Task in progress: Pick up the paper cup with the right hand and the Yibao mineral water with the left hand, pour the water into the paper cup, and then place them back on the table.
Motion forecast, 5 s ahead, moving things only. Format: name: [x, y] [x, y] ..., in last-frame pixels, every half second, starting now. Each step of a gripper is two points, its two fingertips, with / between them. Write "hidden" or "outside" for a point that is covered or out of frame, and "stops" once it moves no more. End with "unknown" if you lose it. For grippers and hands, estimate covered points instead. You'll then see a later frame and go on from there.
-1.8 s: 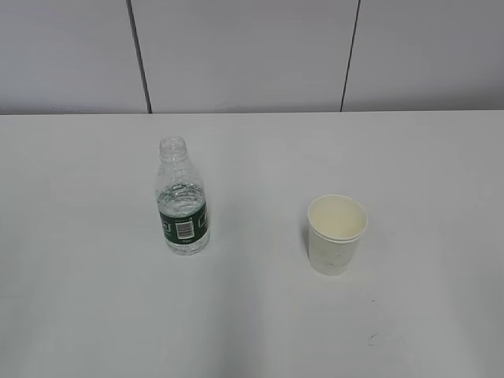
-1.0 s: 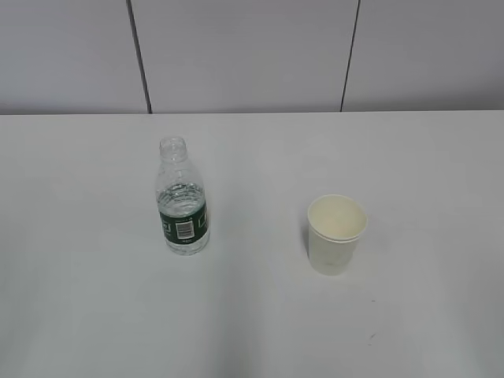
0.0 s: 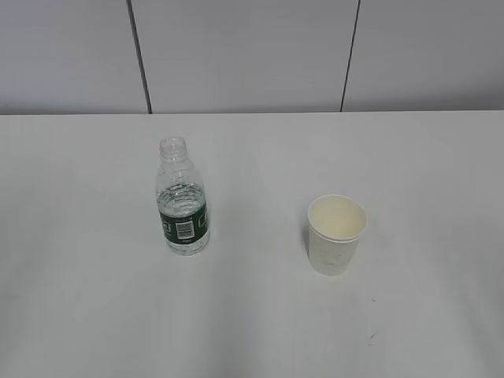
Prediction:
robot's left gripper: outside outside [27, 183]/[58, 186] [68, 217]/[95, 224] [107, 258]/[129, 271] [111, 252]/[134, 265] [111, 252]/[134, 265] [111, 252]/[134, 265] [122, 228]/[145, 241] [146, 199]/[174, 217] [175, 204]/[200, 220]
robot's right gripper: outside outside/[442, 10] [456, 180]/outside [405, 263]/[445, 244] [366, 322]/[392, 287] [342, 282]/[367, 255] [322, 269]/[343, 242] [313, 259]/[333, 231] stops

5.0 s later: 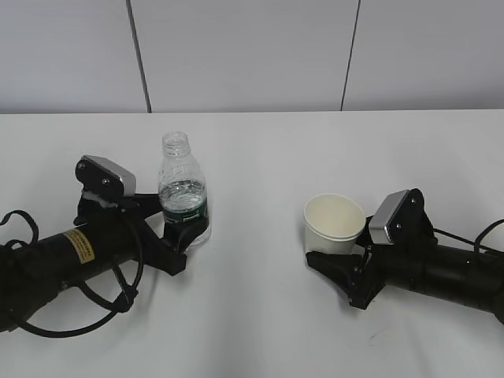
clear water bottle with green label: [184, 196] [182, 194] [182, 192] [182, 166] [184, 157] [186, 156] [189, 158] [191, 161] [192, 157] [194, 159] [195, 160]
white paper cup: [332, 232] [332, 232] [329, 232] [294, 229] [268, 234] [257, 232] [250, 228] [249, 234] [249, 246] [249, 253] [249, 258]
robot's left gripper: [175, 204]/[200, 220] [184, 196]/[204, 209] [187, 196]/[201, 208] [184, 167]/[197, 184] [183, 143]/[193, 164] [185, 137]/[193, 158] [186, 137]/[192, 158] [190, 139]/[194, 159] [192, 133]/[195, 153] stops
robot's right gripper: [312, 257]/[330, 232] [312, 257]/[330, 232] [310, 256]/[328, 231] [278, 256]/[290, 224] [252, 262]/[263, 228] [234, 257]/[246, 223] [233, 258]/[245, 224] [232, 266]/[243, 231] [236, 277]/[245, 241] [238, 286]/[246, 249] [240, 295]/[246, 257]

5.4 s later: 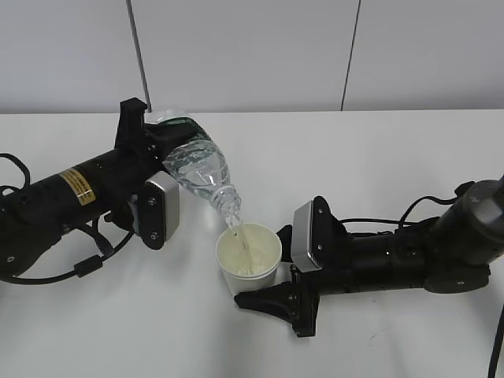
clear water bottle with green label: [195, 161] [195, 161] [195, 161] [195, 161] [190, 171] [185, 181] [179, 192] [187, 212] [192, 225] stops
white paper cup: [249, 261] [249, 261] [249, 261] [249, 261] [259, 231] [270, 197] [282, 162] [296, 177] [305, 186] stops
robot's left gripper: [194, 132]/[194, 150] [194, 132]/[194, 150] [194, 132]/[194, 150] [194, 131]/[194, 149] [199, 132]/[204, 153] [203, 148]/[218, 159] [185, 197]/[200, 207] [196, 230]/[209, 243] [197, 232]/[215, 252] [182, 242]/[205, 267] [117, 220]/[145, 237]
robot's right gripper: [240, 297]/[246, 258] [240, 296]/[246, 258] [240, 296]/[246, 258] [240, 297]/[246, 258] [234, 278]/[244, 242] [236, 247]/[251, 218] [260, 183]/[284, 162] [283, 189]/[310, 174] [284, 203]/[312, 187] [290, 216]/[323, 197] [336, 211]/[376, 200]

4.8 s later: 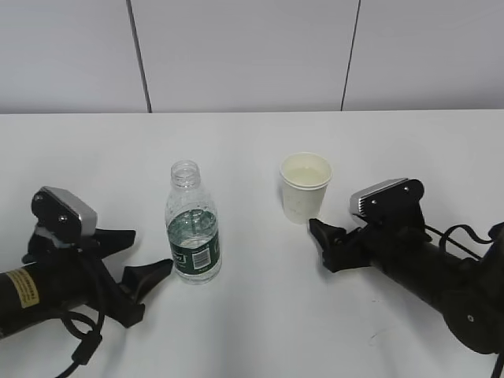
robot's left gripper: [140, 242]/[165, 262] [108, 197]/[137, 211] [47, 185]/[82, 196] [2, 213]/[39, 227] outside outside outside stops
robot's right gripper: [314, 225]/[351, 208] [356, 197]/[397, 192] [393, 216]/[436, 213] [433, 201]/[476, 187] [478, 192]/outside [496, 193]/outside outside outside stops

